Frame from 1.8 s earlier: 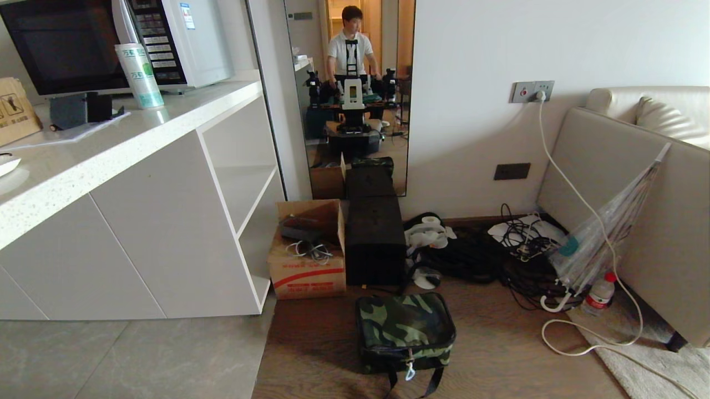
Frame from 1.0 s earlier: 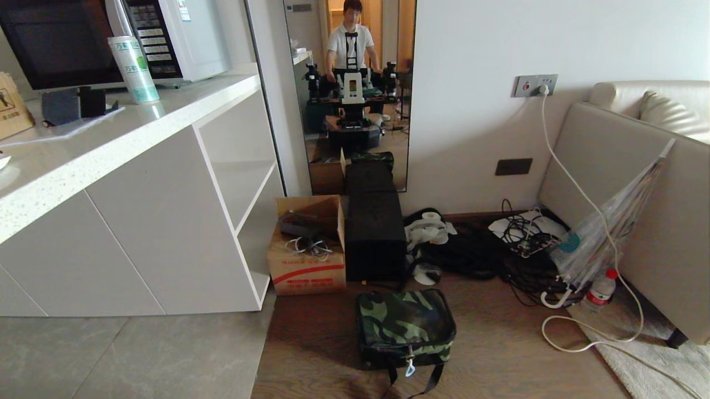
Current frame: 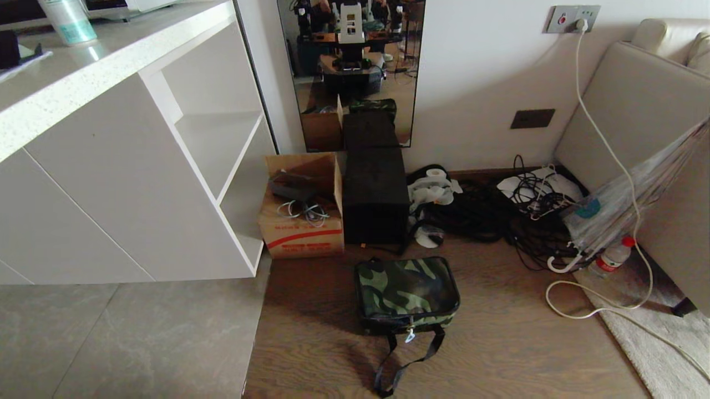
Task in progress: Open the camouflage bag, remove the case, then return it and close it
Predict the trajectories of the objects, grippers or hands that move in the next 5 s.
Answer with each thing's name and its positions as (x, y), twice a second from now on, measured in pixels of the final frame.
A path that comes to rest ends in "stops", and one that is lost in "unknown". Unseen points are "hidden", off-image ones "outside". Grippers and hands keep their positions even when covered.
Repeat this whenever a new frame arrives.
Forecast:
camouflage bag: (406, 295) (408, 280) (409, 274) stops

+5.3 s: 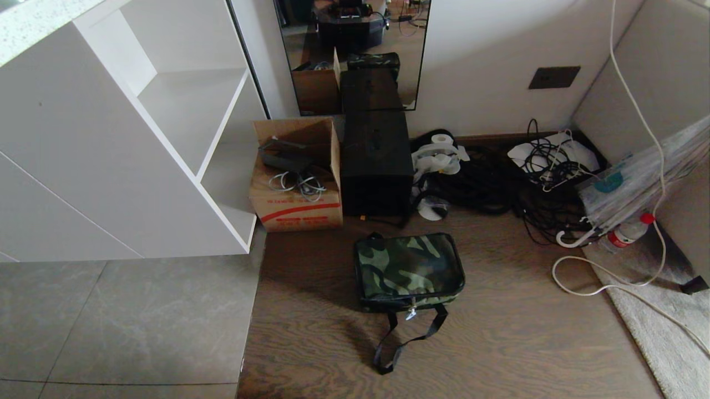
camouflage bag: (409, 273) (409, 273) (409, 273) (409, 268) (410, 262) (413, 246) (415, 231) (419, 217) (420, 215) stops

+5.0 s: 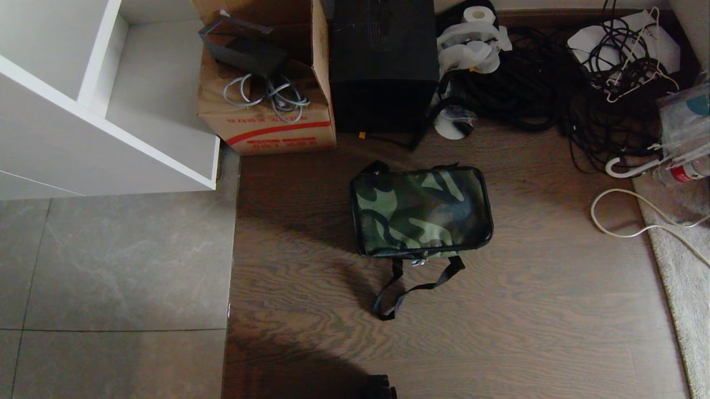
robot's right gripper: outside outside outside (534, 284) (457, 284) (435, 282) (434, 274) (426, 269) (429, 267) (424, 257) (426, 257)

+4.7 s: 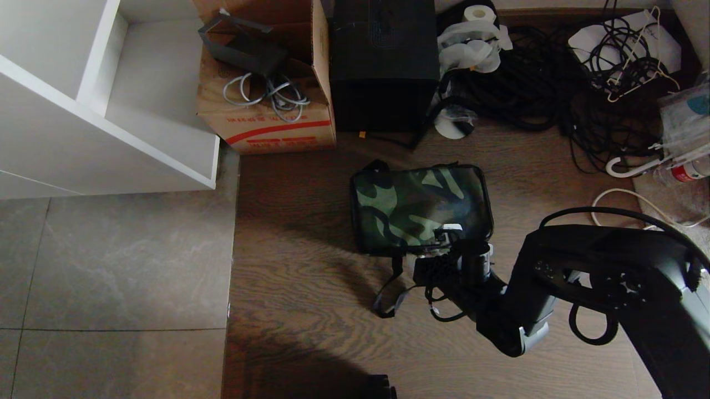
robot's right gripper: (424, 257) (427, 258) (444, 264) (469, 264) (489, 258) (502, 249) (509, 246) (509, 253) (533, 259) (537, 261) (525, 243)

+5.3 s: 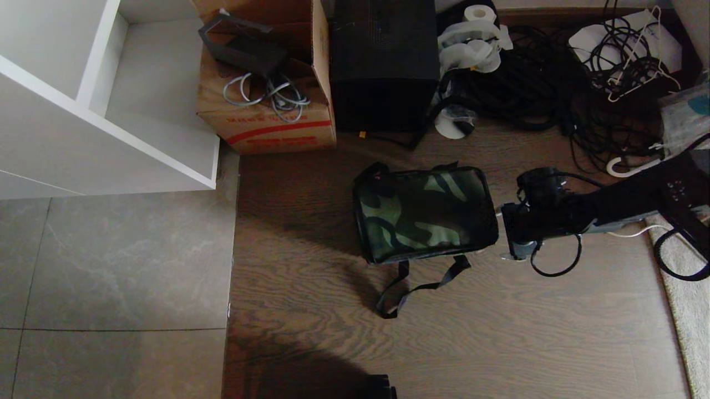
robot's right gripper: (504, 232) (491, 239) (486, 240) (497, 235) (514, 222) (495, 210) (490, 191) (490, 177) (489, 163) (487, 150) (483, 142)

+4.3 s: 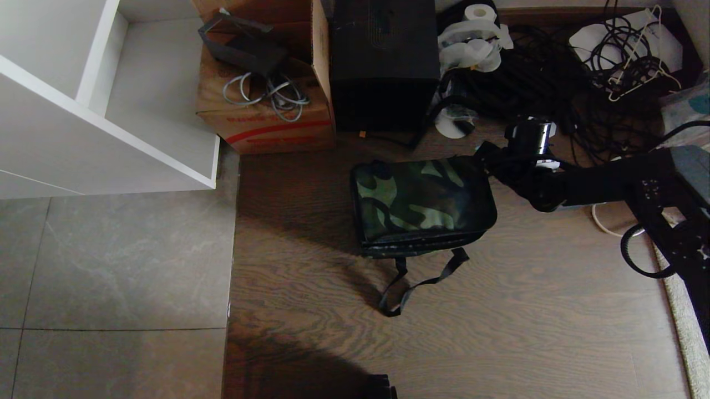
robot's right gripper: (489, 154) (485, 146) (481, 146) (494, 147) (495, 193) (493, 200) (484, 219) (480, 223) (469, 214) (467, 218) (471, 236)

